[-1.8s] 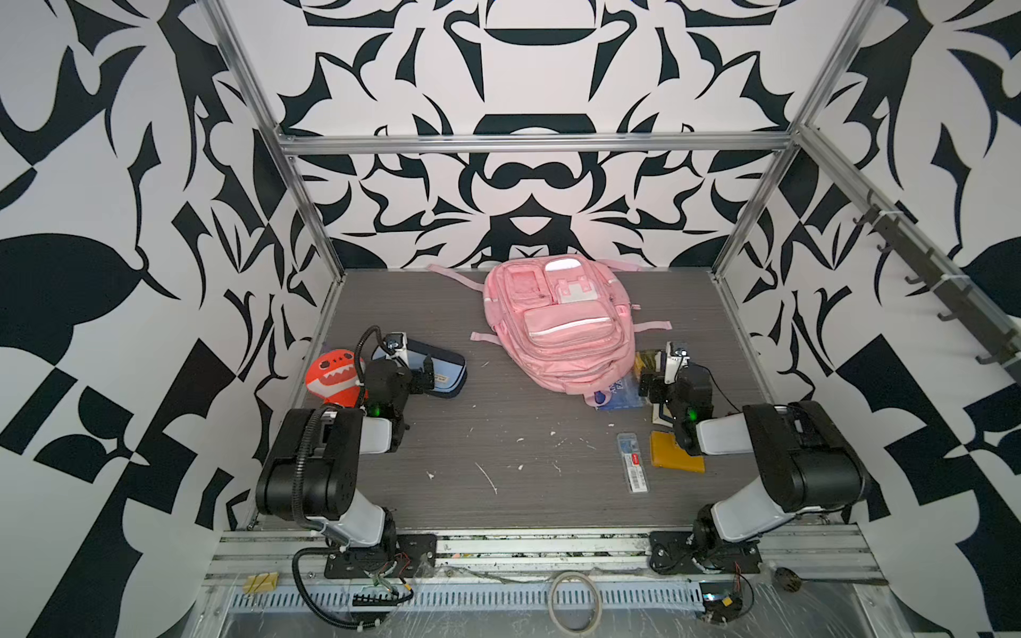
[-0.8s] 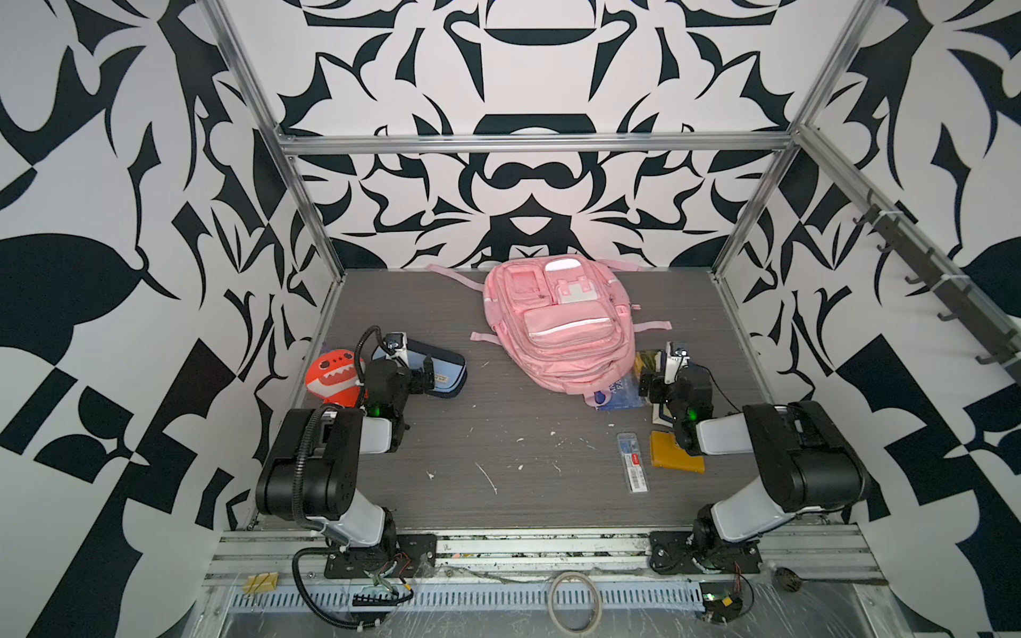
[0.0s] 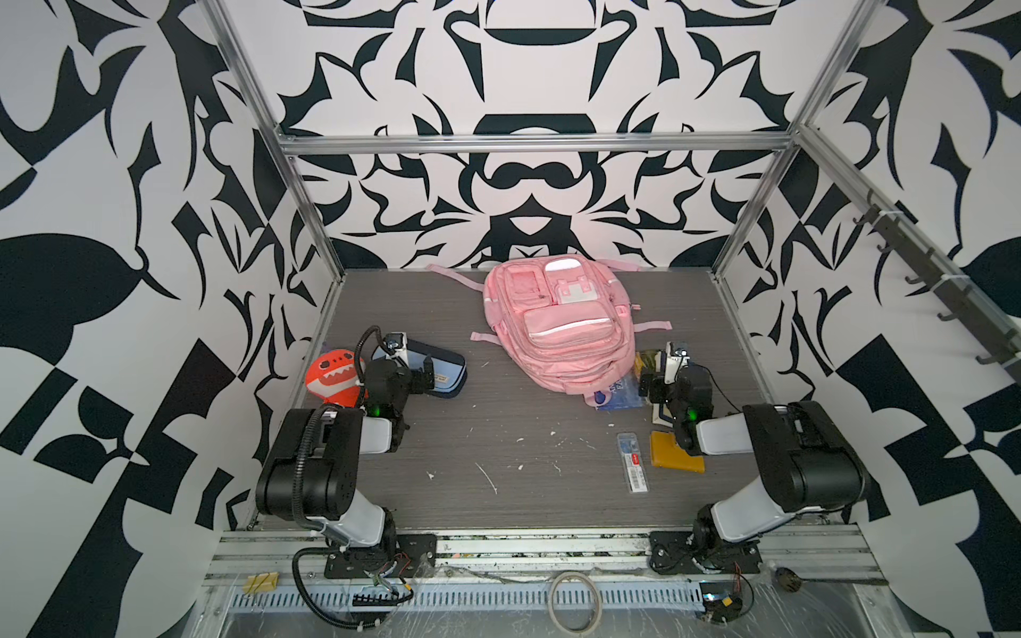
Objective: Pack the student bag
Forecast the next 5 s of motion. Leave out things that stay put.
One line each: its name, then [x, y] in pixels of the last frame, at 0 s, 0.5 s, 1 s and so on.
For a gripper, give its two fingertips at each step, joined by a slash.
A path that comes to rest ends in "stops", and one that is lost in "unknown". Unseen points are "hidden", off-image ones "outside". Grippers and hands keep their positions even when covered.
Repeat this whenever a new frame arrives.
pink backpack: [560, 324] [560, 324] [560, 324] [560, 324] [560, 324] [562, 323] [561, 326] [557, 333] [549, 342] [538, 352] [531, 356]
robot's left gripper: [389, 357]/[427, 356] [392, 358]/[429, 358] [394, 354]/[432, 357] [401, 357]/[437, 343] [491, 373]/[524, 358] [511, 369]/[533, 346] [526, 356]/[532, 349] [525, 350]/[529, 347] [510, 363]/[514, 360] [486, 380]/[492, 377] [486, 367]/[525, 373]
robot's right gripper: [643, 369]/[682, 369] [644, 369]/[682, 369] [649, 357]/[689, 358] [662, 332]/[701, 346] [633, 345]/[666, 363] [616, 348]/[648, 365] [615, 346]/[643, 360] [615, 334]/[646, 353] [611, 320]/[639, 341] [591, 340]/[617, 357] [589, 335]/[609, 347]

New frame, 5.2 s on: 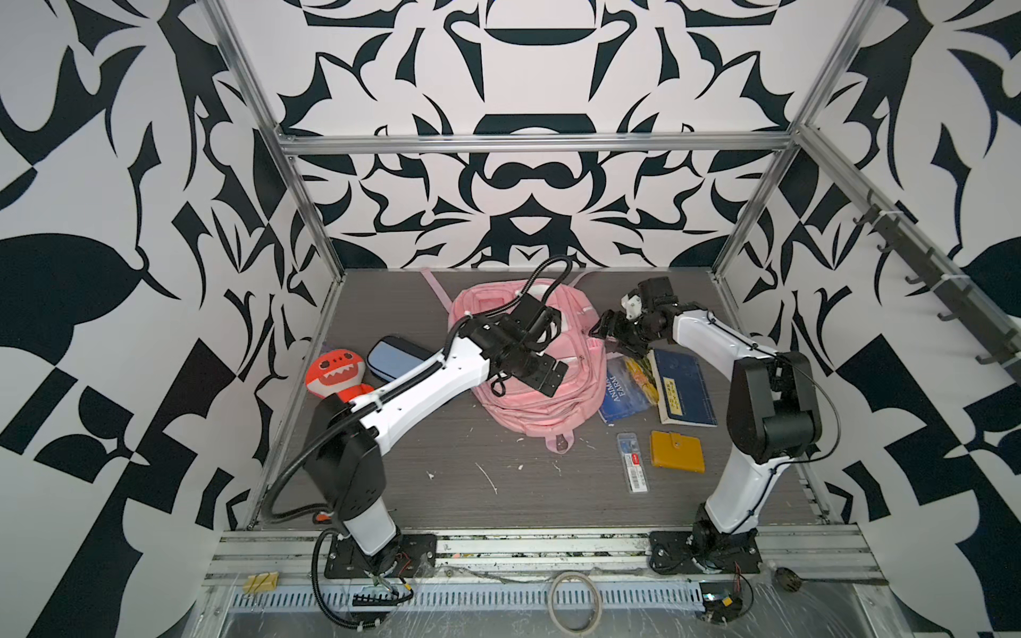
pink backpack: [528, 356] [528, 356] [526, 356] [519, 368] [513, 381] [509, 389] [505, 394] [503, 396] [499, 394] [498, 388] [493, 375]
blue pencil case: [413, 368] [413, 368] [413, 368] [405, 376] [397, 383] [394, 386] [391, 389] stops
robot's left gripper: [523, 360]/[558, 379] [544, 364]/[568, 391] [556, 372]/[556, 372] [537, 369]/[538, 370] [524, 372]/[524, 372] [523, 377]/[524, 377] [523, 377]/[524, 378] [515, 370]/[530, 382] [518, 418]/[543, 455] [537, 429]/[548, 448] [539, 417]/[540, 418]
robot's right gripper: [591, 333]/[613, 347] [606, 331]/[630, 346] [621, 337]/[648, 344] [619, 359]/[645, 347] [603, 374]/[619, 360] [594, 371]/[601, 364] [581, 369]/[585, 363] [580, 370]/[584, 364] [602, 348]/[619, 341] [615, 340]/[640, 337] [620, 342]/[645, 339]

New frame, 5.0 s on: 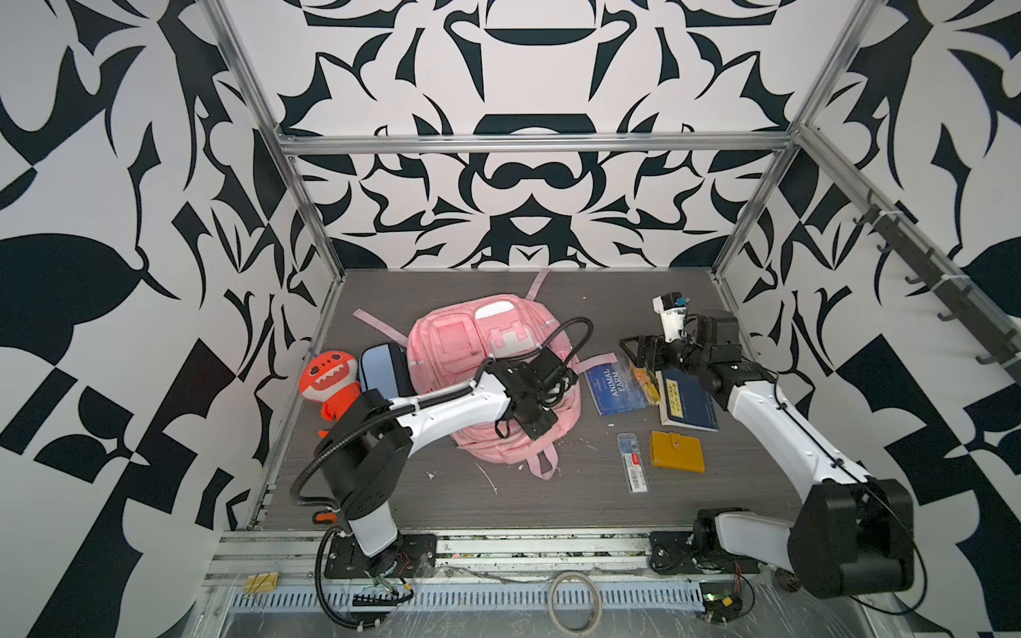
pink backpack: [493, 375] [485, 359] [483, 365] [485, 375] [485, 377] [484, 378] [483, 379] [487, 378] [506, 369] [517, 365] [526, 362]
robot's left gripper: [539, 417]/[540, 418] [519, 363]/[520, 363] [514, 366]/[515, 367] [514, 377]/[515, 378] [513, 378]/[514, 379] [515, 379]/[516, 380] [517, 380]/[518, 381] [516, 379]/[517, 380] [511, 395]/[512, 396] [518, 401]/[519, 401] [521, 407]/[523, 407]
robot's right gripper: [620, 342]/[645, 339] [617, 360]/[635, 349] [597, 369]/[611, 358] [581, 367]/[588, 361] [563, 354]/[568, 350] [559, 354]/[567, 348] [558, 348]/[561, 345] [564, 350]/[565, 349] [588, 369]/[589, 368] [591, 395]/[591, 394] [575, 396]/[578, 392]

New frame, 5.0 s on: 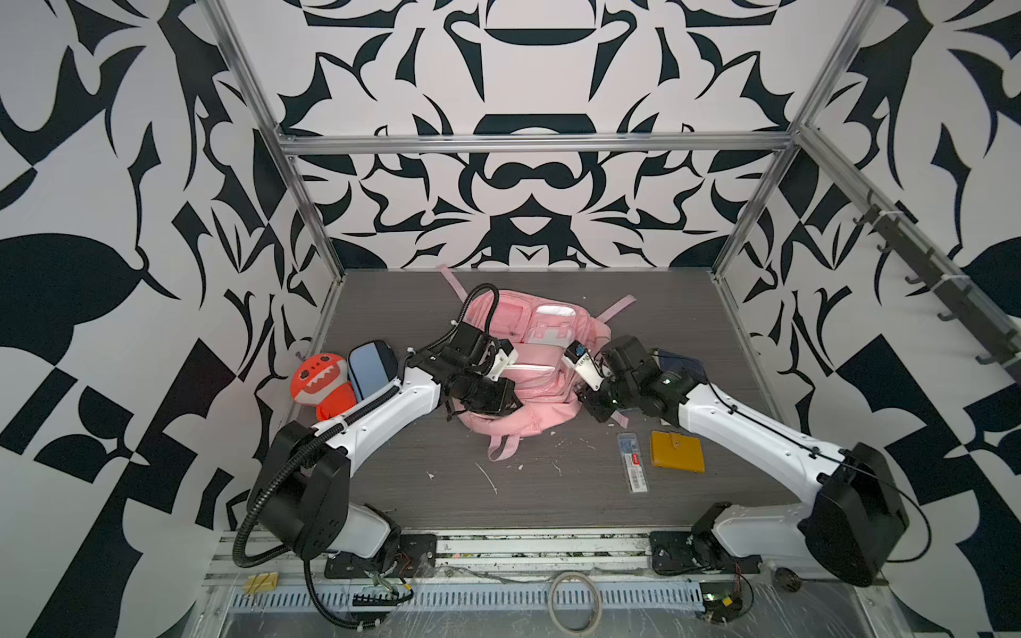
robot's left gripper: [521, 408]/[522, 408] [527, 407]/[528, 407] [530, 410]/[531, 410] [530, 413]/[531, 413] [530, 413]/[531, 414] [531, 414]/[532, 414] [532, 412]/[533, 412] [534, 415]/[535, 416] [519, 401]/[538, 408] [533, 395]/[555, 417] [544, 394]/[551, 404]
robot's right gripper: [574, 397]/[578, 393] [575, 411]/[589, 397] [594, 381]/[607, 376] [575, 389]/[588, 387] [583, 395]/[592, 393] [582, 397]/[588, 395] [591, 393]/[592, 393] [592, 404]/[593, 404] [593, 412]/[593, 412] [602, 411]/[602, 411] [606, 414]/[606, 414]

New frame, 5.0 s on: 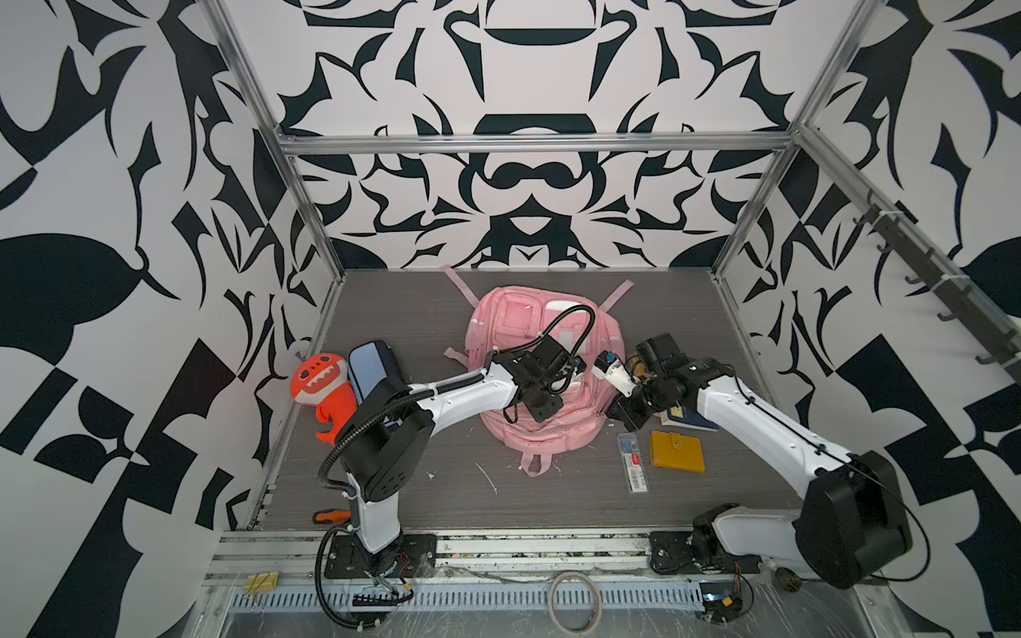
pink backpack: [544, 368] [546, 370] [546, 376] [547, 378] [546, 373] [541, 362] [533, 355] [528, 362] [535, 342] [542, 341] [548, 339]
robot's left gripper: [544, 394]/[551, 404] [558, 397]/[559, 397] [562, 400]/[563, 401] [563, 400]/[564, 401] [559, 393]/[560, 393] [558, 345]/[559, 345] [548, 336]/[549, 336] [560, 340]/[561, 340] [570, 314]/[571, 314] [534, 332]/[565, 327] [569, 344]/[598, 365]
robot's right gripper: [606, 414]/[606, 414] [607, 417]/[610, 414] [605, 420]/[614, 409] [607, 424]/[611, 419] [609, 421]/[610, 420] [586, 408]/[586, 408] [592, 385]/[592, 385] [602, 379]/[603, 378] [581, 391]/[581, 390] [619, 371]/[619, 371] [624, 371]/[624, 370]

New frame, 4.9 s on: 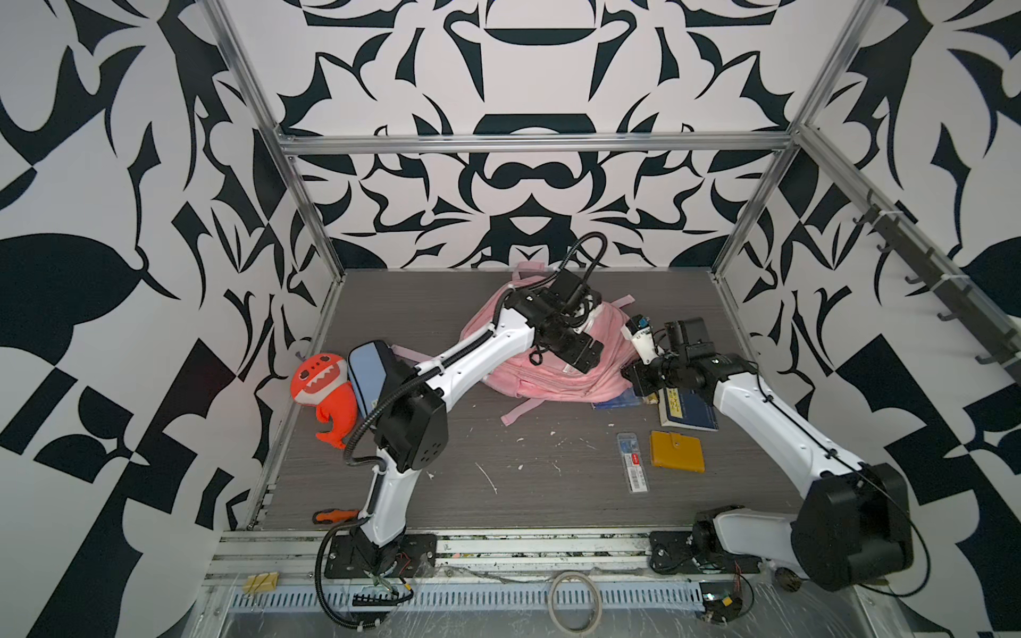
pink backpack: [547, 340] [549, 338] [553, 336] [560, 333] [563, 329] [547, 328] [516, 330] [505, 329] stops
yellow picture book: [646, 376] [646, 376] [646, 376] [646, 376] hidden hidden [644, 375] [644, 375] [644, 374] [640, 367] [632, 359]
navy book with yellow label: [686, 391] [686, 391] [686, 391] [686, 391] [686, 391] [686, 391] [686, 391] [686, 389] [686, 386] [687, 378] [688, 368]
robot's left gripper: [564, 342]/[594, 361] [572, 359]/[590, 377] [587, 366]/[588, 368] [576, 329]/[578, 329] [584, 306]/[586, 305] [555, 304]/[557, 303] [544, 307]/[546, 306] [565, 322]/[598, 325] [593, 354]/[622, 362] [594, 352]/[623, 362] [587, 369]/[614, 379]
robot's right gripper: [623, 372]/[623, 371] [627, 369]/[627, 369] [632, 368]/[632, 368] [621, 368]/[622, 368] [565, 383]/[565, 383] [568, 374]/[582, 362] [628, 369]/[652, 381] [631, 395]/[653, 415] [649, 391]/[667, 414] [647, 384]/[665, 405] [636, 364]/[649, 382]

